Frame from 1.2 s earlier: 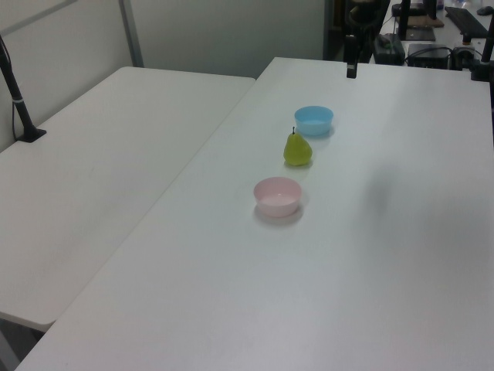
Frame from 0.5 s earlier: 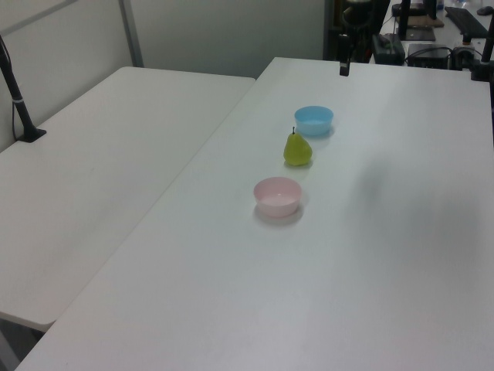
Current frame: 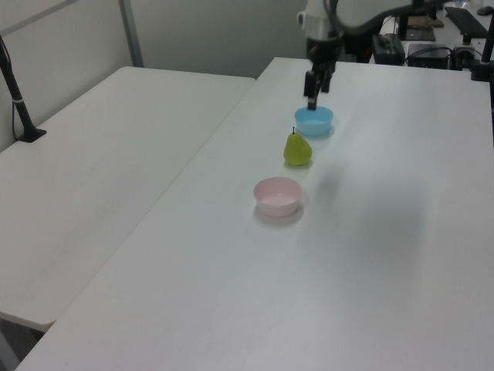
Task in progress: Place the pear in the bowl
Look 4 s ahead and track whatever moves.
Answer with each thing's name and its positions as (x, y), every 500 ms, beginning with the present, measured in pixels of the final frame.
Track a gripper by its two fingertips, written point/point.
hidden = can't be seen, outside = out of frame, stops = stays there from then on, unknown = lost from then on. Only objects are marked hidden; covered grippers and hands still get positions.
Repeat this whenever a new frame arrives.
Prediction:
green pear: (297, 150) (297, 150) (295, 145) (288, 126) (282, 102) (271, 145) (272, 178) (276, 193) (278, 195)
gripper: (326, 93)/(314, 108) (309, 126)/(300, 144) (307, 146)/(300, 162) (297, 118)/(290, 132) (292, 106)/(284, 118) (278, 146)/(273, 161) (282, 188)/(278, 205) (278, 164)/(270, 186) (325, 90)/(312, 104)

